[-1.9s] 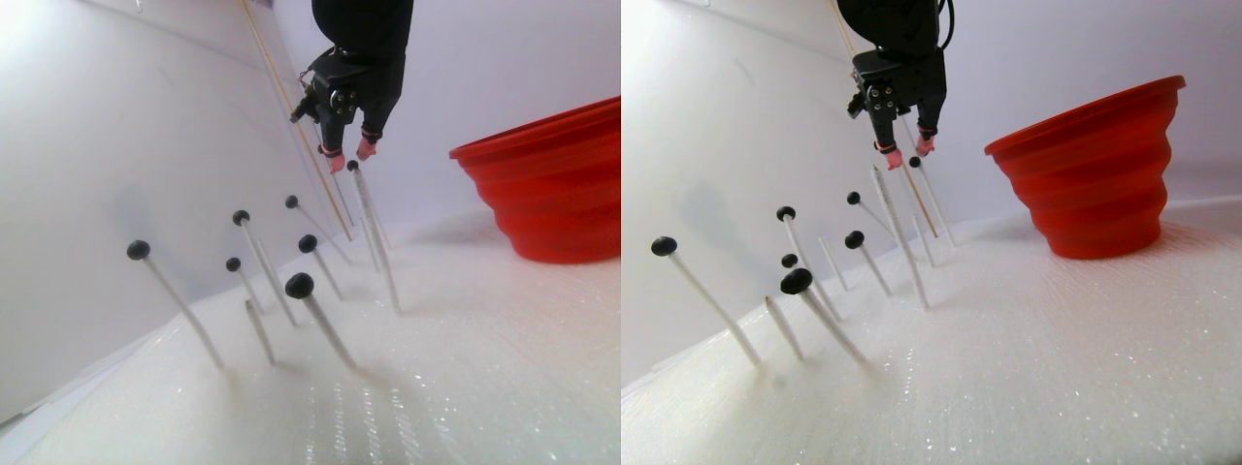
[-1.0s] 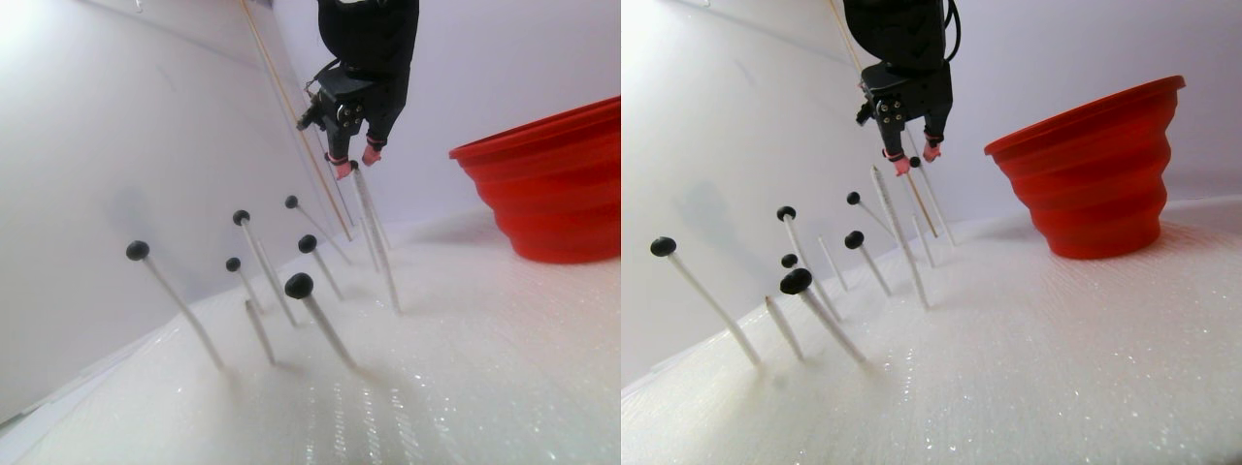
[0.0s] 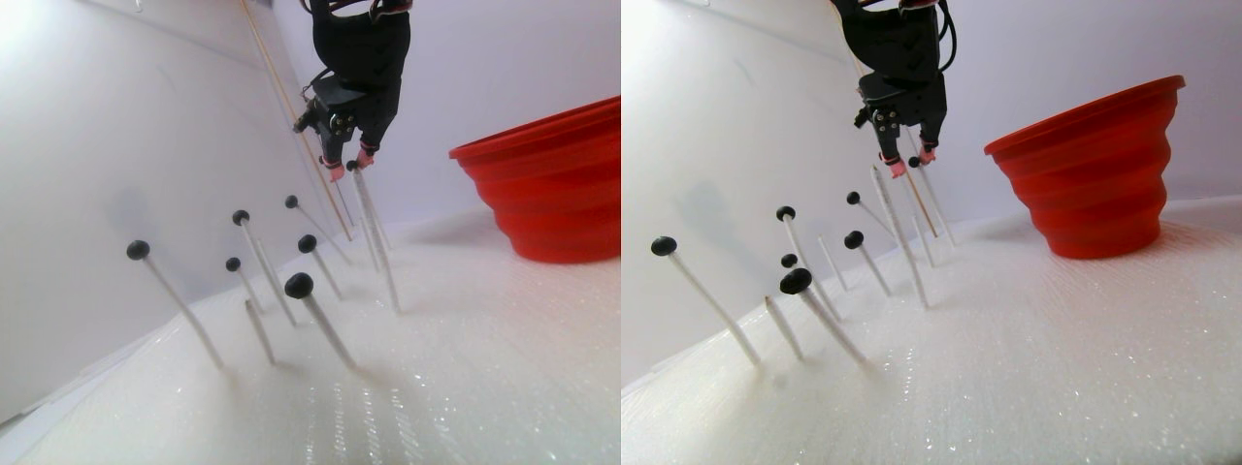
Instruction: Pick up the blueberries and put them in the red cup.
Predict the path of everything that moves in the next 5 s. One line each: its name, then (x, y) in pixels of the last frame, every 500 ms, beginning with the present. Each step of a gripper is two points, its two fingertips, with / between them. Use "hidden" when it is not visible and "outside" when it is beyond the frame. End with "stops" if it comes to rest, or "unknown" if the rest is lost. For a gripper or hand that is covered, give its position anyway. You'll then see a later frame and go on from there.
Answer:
blueberry: (351, 165) (352, 165) (354, 164) (355, 162) (355, 157) (357, 146) (364, 129) (381, 113) (406, 92) (432, 78) (459, 74)
black gripper with pink fingertips: (336, 176)/(363, 163) (338, 176)/(363, 163) (342, 174)/(363, 162) (344, 172)/(363, 160) (344, 167)/(363, 155) (346, 156)/(366, 144) (352, 140)/(373, 127) (368, 125)/(391, 111) (393, 105)/(418, 90) (415, 93)/(443, 77) (441, 90)/(470, 74)

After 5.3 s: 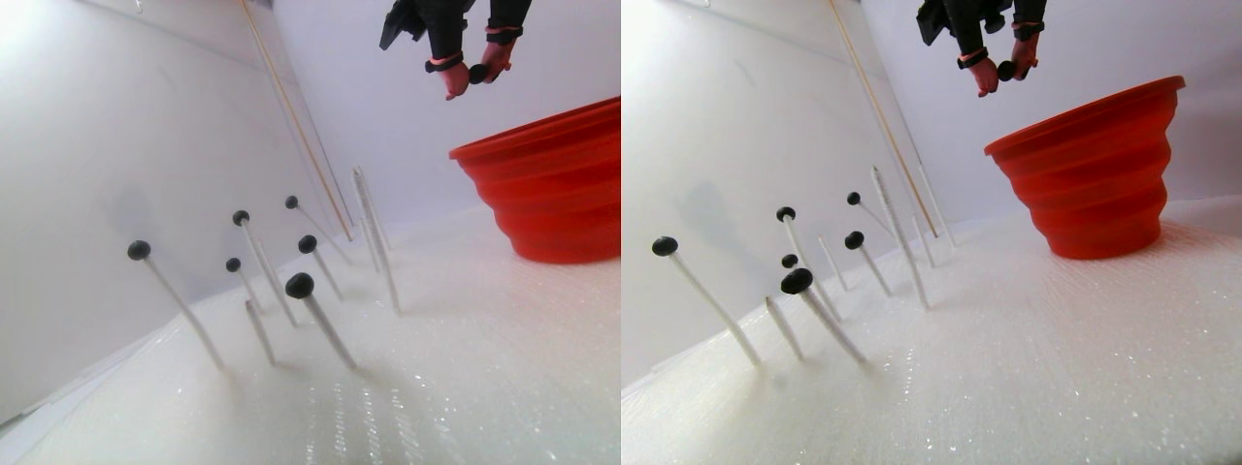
black gripper with pink fingertips: (458, 91)/(489, 74) (457, 95)/(492, 76) (457, 98)/(495, 78) (448, 102)/(488, 81) (408, 108)/(445, 89) (367, 113)/(403, 97) (336, 114)/(369, 100) (314, 136)/(347, 124) (300, 162)/(334, 148) (295, 184)/(329, 170) (289, 207)/(322, 193)

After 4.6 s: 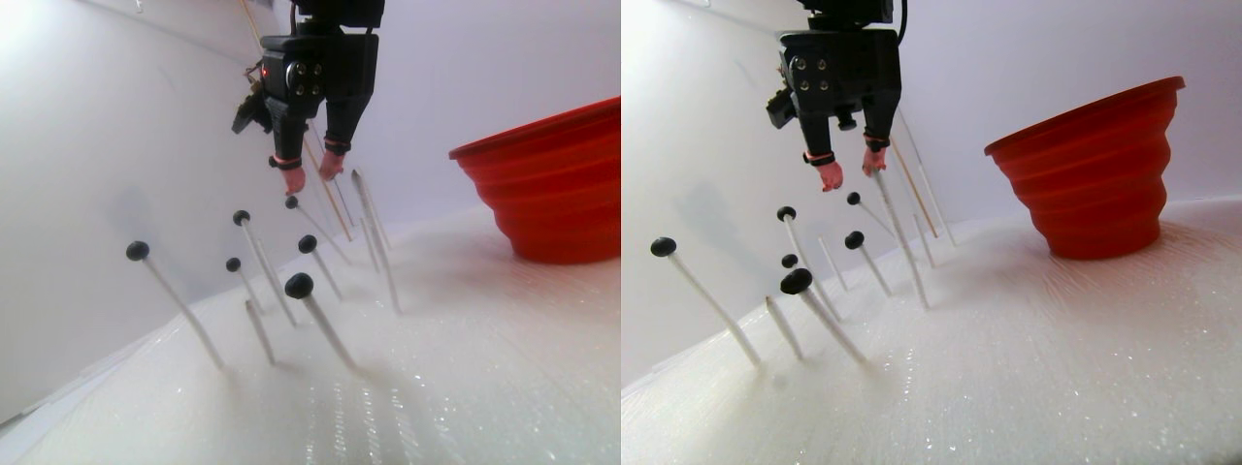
blueberry: (307, 242) (307, 242) (307, 242) (307, 242) (307, 242) (307, 242) (309, 241) (312, 240) (314, 239) (314, 228) (314, 212)
black gripper with pink fingertips: (295, 188)/(328, 174) (287, 211)/(320, 198) (288, 224)/(320, 208) (289, 236)/(320, 219) (290, 246)/(321, 227) (291, 256)/(322, 235) (293, 258)/(323, 238) (297, 257)/(324, 237) (299, 255)/(325, 236) (299, 243)/(326, 226) (300, 227)/(326, 210)

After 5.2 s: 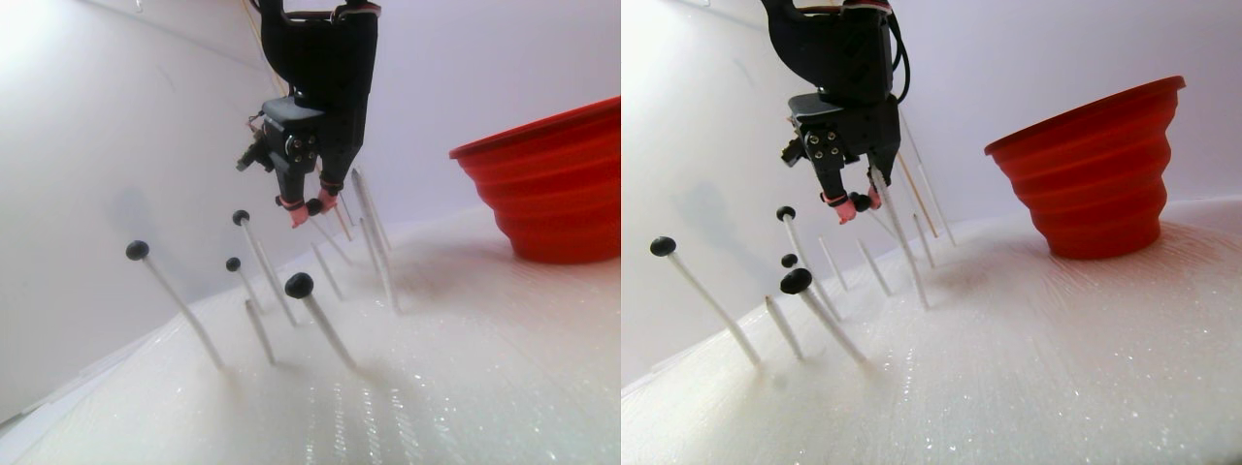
blueberry: (314, 205) (320, 188) (334, 171) (353, 156) (376, 140) (399, 125) (430, 108) (466, 100) (500, 93) hidden hidden
black gripper with pink fingertips: (301, 221)/(326, 203) (305, 203)/(332, 186) (318, 185)/(347, 169) (337, 170)/(367, 154) (360, 156)/(389, 139) (382, 142)/(411, 125) (411, 129)/(443, 110) (445, 123)/(480, 102) (477, 117)/(514, 96) (477, 119)/(519, 96) (464, 122)/(506, 99)

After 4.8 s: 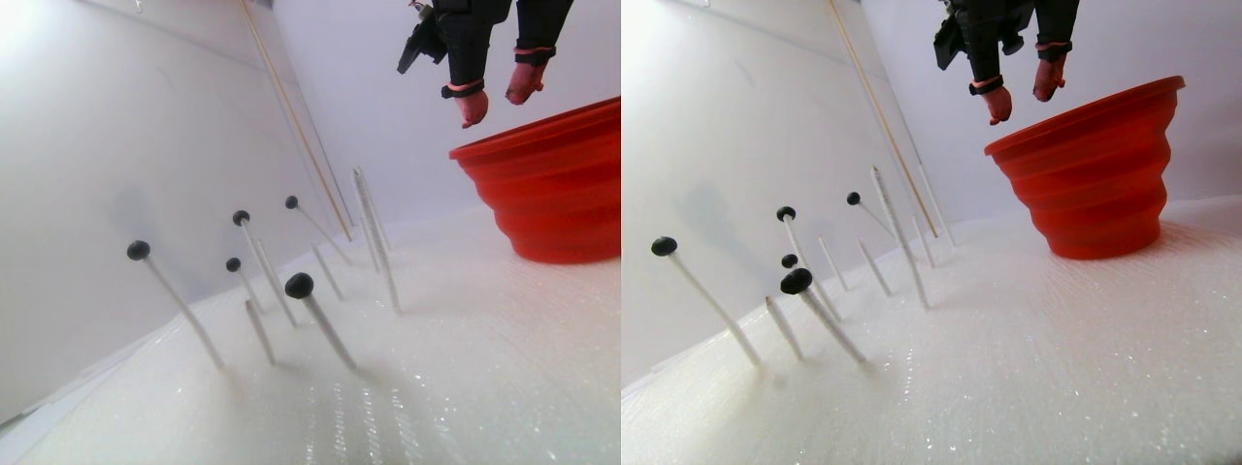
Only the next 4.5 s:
black gripper with pink fingertips: (473, 120)/(518, 97) (450, 124)/(489, 103) (415, 129)/(450, 109) (375, 133)/(407, 117) (347, 134)/(376, 120) (321, 136)/(351, 124) (301, 153)/(332, 140) (292, 170)/(321, 157) (285, 182)/(312, 168) (279, 188)/(307, 172)

